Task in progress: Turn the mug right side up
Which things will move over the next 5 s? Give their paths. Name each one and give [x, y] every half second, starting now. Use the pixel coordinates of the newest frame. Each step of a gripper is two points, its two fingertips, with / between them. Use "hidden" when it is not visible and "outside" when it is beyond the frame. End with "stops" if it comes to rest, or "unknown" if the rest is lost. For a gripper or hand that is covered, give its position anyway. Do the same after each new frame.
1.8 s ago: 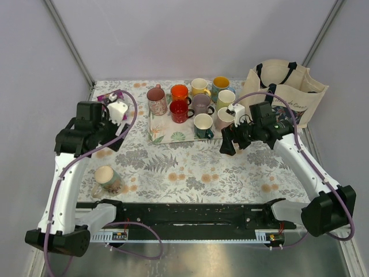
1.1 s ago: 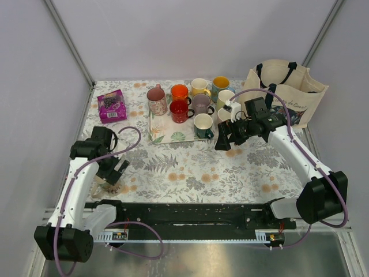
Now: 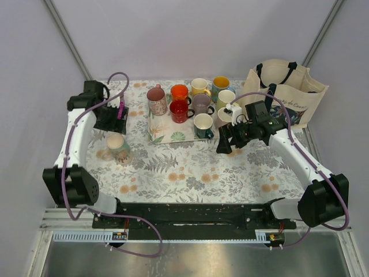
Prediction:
cream and green patterned mug: [119, 149] [119, 149] [120, 149] [135, 152] [150, 155] [154, 156] [159, 155] [159, 155] [158, 154] [157, 154] [156, 152]
robot's left gripper: [109, 130]/[125, 133] [96, 140]/[106, 152] [110, 141]/[118, 152] [136, 157]/[143, 169] [128, 157]/[133, 170] [134, 157]/[137, 170] [155, 158]/[159, 170] [122, 132]/[137, 142] [95, 141]/[115, 141] [96, 144]/[115, 143] [100, 143]/[118, 141]
robot's right gripper: [217, 151]/[230, 144] [217, 152]/[229, 145] [218, 154]/[231, 146] [217, 154]/[230, 146] [217, 153]/[229, 146] [218, 156]/[231, 149] [217, 155]/[229, 149] [184, 157]/[195, 145] [163, 170]/[176, 157] [153, 169]/[168, 162] [167, 168]/[173, 164]

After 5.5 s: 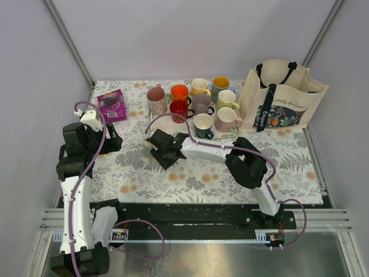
cream and green patterned mug: [154, 151] [148, 145] [156, 143] [157, 140] [154, 141] [152, 138] [151, 133] [155, 134] [153, 158] [155, 162] [162, 155]
robot's left gripper: [104, 141]/[121, 139] [101, 141]/[118, 138] [103, 139]/[121, 148] [129, 158]/[135, 175] [131, 145]/[136, 158] [136, 142]/[138, 155] [146, 138]/[147, 147] [151, 128]/[151, 130] [147, 149]/[147, 150] [152, 151]/[153, 153] [154, 147]/[156, 149]
robot's right gripper: [164, 166]/[170, 161] [160, 160]/[162, 158] [166, 159]/[168, 158] [163, 154]/[163, 154] [167, 158]/[167, 158] [167, 157]/[167, 157] [164, 153]/[164, 153] [166, 146]/[167, 148] [187, 139]/[188, 127] [177, 158]/[175, 143] [169, 155]/[169, 151]

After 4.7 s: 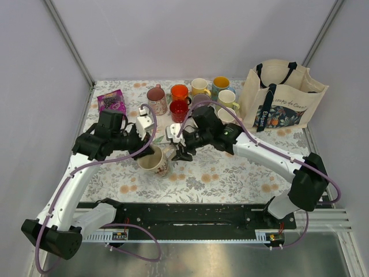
cream and green patterned mug: [155, 161] [166, 151] [167, 136] [157, 120] [159, 123] [162, 125] [162, 125] [160, 123] stops
robot's left gripper: [153, 150]/[154, 151] [144, 133]/[154, 142] [111, 121]/[126, 124] [103, 126]/[119, 127] [106, 126]/[121, 127] [110, 128]/[125, 129] [111, 129]/[125, 130] [111, 129]/[125, 130] [112, 130]/[126, 131] [112, 131]/[126, 132] [112, 134]/[127, 136]
robot's right gripper: [172, 160]/[170, 146] [173, 156]/[173, 152] [173, 133]/[175, 130] [163, 119]/[165, 117] [166, 124]/[168, 121] [171, 131]/[174, 127] [171, 134]/[177, 127] [168, 129]/[173, 123] [170, 135]/[175, 128] [162, 121]/[168, 116] [164, 110]/[175, 104]

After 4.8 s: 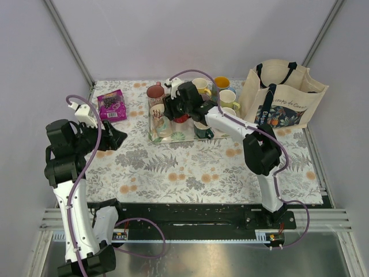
cream and green patterned mug: [161, 121] [161, 121] [161, 124] [160, 125] [160, 126] [160, 130] [159, 138] [156, 137] [158, 135] [162, 128] [162, 124]
robot's left gripper: [112, 132]/[126, 133] [113, 137]/[127, 138] [114, 139]/[128, 140] [114, 139]/[128, 140] [114, 138]/[128, 139] [126, 138]/[140, 144] [141, 127]/[151, 134] [146, 130]/[152, 134] [155, 133]/[156, 134] [164, 124]/[164, 125] [162, 125]/[163, 125]
robot's right gripper: [165, 114]/[173, 109] [167, 110]/[176, 106] [166, 110]/[171, 109] [162, 110]/[166, 109] [162, 117]/[166, 115] [161, 120]/[163, 118] [160, 133]/[161, 131] [158, 128]/[159, 127] [161, 130]/[163, 125] [183, 134]/[192, 119] [208, 148]/[222, 135]

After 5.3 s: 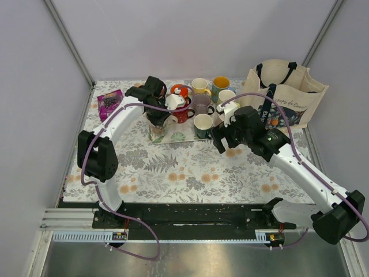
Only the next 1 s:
robot's left gripper: [162, 124]/[162, 125] [163, 121]/[166, 126] [148, 96]/[163, 112]
robot's right gripper: [214, 143]/[231, 131] [217, 136]/[235, 126] [218, 120]/[238, 110]

